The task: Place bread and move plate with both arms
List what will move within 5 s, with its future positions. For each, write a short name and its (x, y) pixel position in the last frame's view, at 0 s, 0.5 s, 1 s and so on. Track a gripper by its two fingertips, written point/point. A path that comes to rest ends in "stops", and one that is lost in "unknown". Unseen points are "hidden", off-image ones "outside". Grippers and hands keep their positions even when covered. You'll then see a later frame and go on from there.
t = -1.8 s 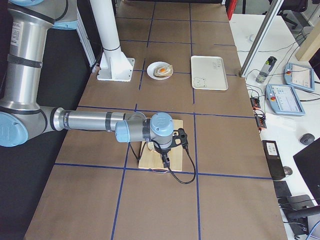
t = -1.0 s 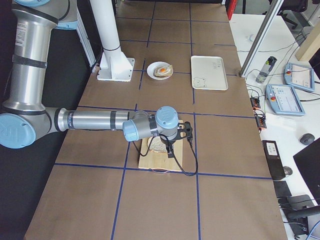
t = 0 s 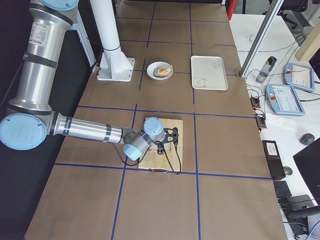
plain bread slice: (159, 145) (159, 145) (159, 145) (159, 143) (159, 142) (158, 140) hidden hidden (161, 71) (162, 68) (164, 65)
robot's right gripper: (164, 137)/(164, 150) (158, 143)/(158, 154) (155, 145)/(155, 154) (155, 147)/(155, 152) (154, 150)/(154, 150) (153, 145)/(153, 146) (155, 130)/(155, 130) (169, 101)/(169, 101) (172, 74)/(172, 74) (168, 67)/(168, 68) (162, 66)/(162, 66)

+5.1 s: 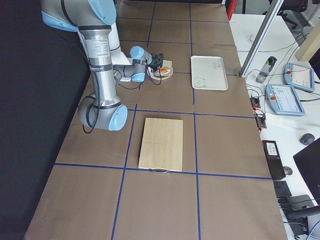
robot's left gripper: outside outside outside outside outside outside outside outside (183, 3)/(180, 6) (175, 20)/(174, 21) (168, 34)/(169, 33)
robot's right gripper: (160, 66)/(160, 67) (158, 71)/(158, 71) (158, 70)/(158, 70) (158, 72)/(158, 72) (158, 71)/(158, 72) (160, 66)/(159, 76) (172, 73)/(171, 85) (178, 98)/(180, 111) (172, 129)/(177, 144) (159, 146)/(163, 162) (158, 147)/(162, 164)

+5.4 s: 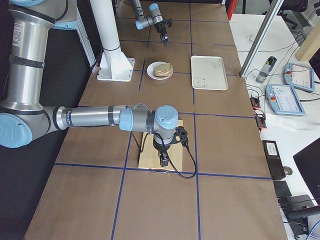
plain bread slice: (163, 69) (163, 69) (163, 69) (163, 69) (163, 69) (163, 69) (163, 68) (165, 66) (174, 62) (182, 57) (198, 59)
white round plate: (160, 71) (160, 71) (160, 71) (160, 71) (160, 71) (160, 70) (160, 70) (162, 68) (171, 64) (180, 59) (196, 61)
toast with fried egg: (163, 71) (163, 71) (163, 71) (163, 71) (163, 71) (163, 71) (163, 71) (166, 69) (175, 65) (183, 60) (199, 62)
robot's left gripper: (166, 44)/(167, 41) (164, 55)/(165, 51) (162, 60)/(164, 57) (160, 63)/(161, 61) (157, 64)/(158, 62) (157, 66)/(158, 64) (157, 67)/(158, 66) (157, 67)/(157, 66) (158, 64)/(158, 64) (168, 59)/(168, 58) (187, 58)/(187, 57)

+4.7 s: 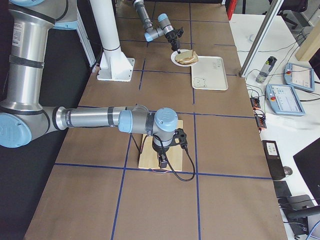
plain bread slice: (186, 56) (207, 62) (211, 66) (213, 70) stops
white round plate: (183, 58) (206, 64) (210, 68) (212, 71) stops
toast with fried egg: (187, 58) (209, 65) (213, 69) (215, 73) stops
robot's left gripper: (175, 56)/(176, 56) (196, 60)/(196, 60) (205, 66)/(206, 66) (203, 64)/(207, 63) (195, 52)/(200, 52) (182, 31)/(182, 36) (177, 9)/(173, 15) outside/(171, 0) outside outside outside

